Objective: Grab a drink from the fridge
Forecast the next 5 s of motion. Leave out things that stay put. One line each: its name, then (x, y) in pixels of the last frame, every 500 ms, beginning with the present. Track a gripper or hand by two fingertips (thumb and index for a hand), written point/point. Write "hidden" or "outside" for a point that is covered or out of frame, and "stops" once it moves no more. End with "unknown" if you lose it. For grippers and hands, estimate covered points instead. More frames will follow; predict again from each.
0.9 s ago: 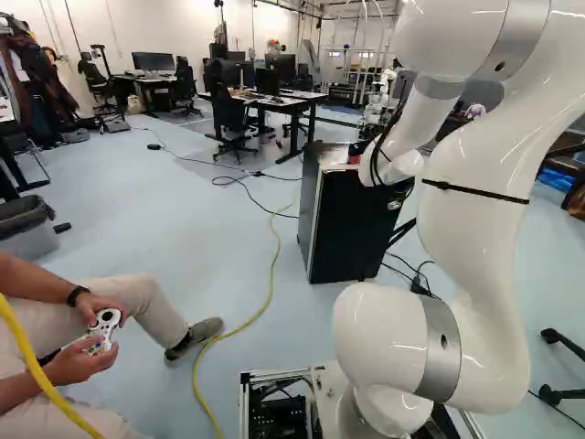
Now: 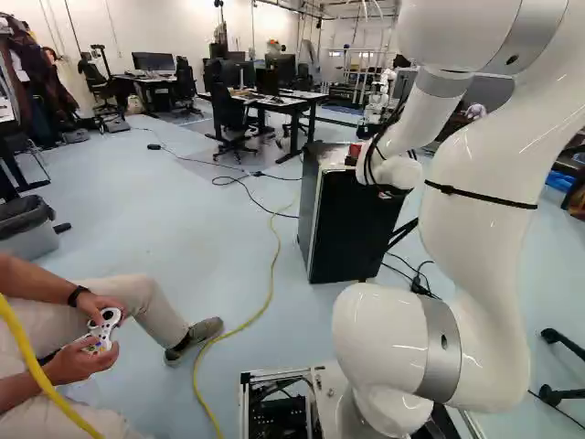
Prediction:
red drink can: (356, 153) (356, 153) (356, 153) (356, 153) (356, 153) (356, 153) (356, 153) (358, 147) (359, 141) stops
hand on the left: (98, 338)/(117, 343) (99, 337)/(117, 343) (100, 336)/(116, 343) (101, 335)/(116, 343) (98, 340)/(116, 343) (94, 346)/(117, 344) (93, 343)/(116, 346) (93, 341)/(116, 347) (101, 346)/(118, 345) (104, 349)/(116, 348) (104, 353)/(115, 353)
robot's right gripper: (350, 158)/(383, 157) (353, 161)/(385, 162) (345, 163)/(376, 164) (340, 160)/(369, 160) (339, 153)/(367, 154) (341, 152)/(369, 152) (348, 151)/(361, 151) (350, 146)/(361, 146) (351, 138)/(362, 138) stops

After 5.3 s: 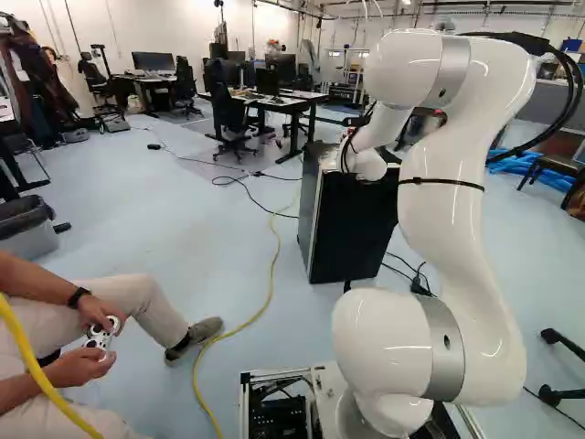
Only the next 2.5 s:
red drink can: (354, 138) hidden hidden hidden (328, 177) (327, 189)
robot's right gripper: (345, 136)/(357, 136) (338, 138)/(350, 138) (329, 146)/(341, 146) (320, 161)/(334, 161) (316, 176)/(330, 176) (314, 189)/(329, 189)

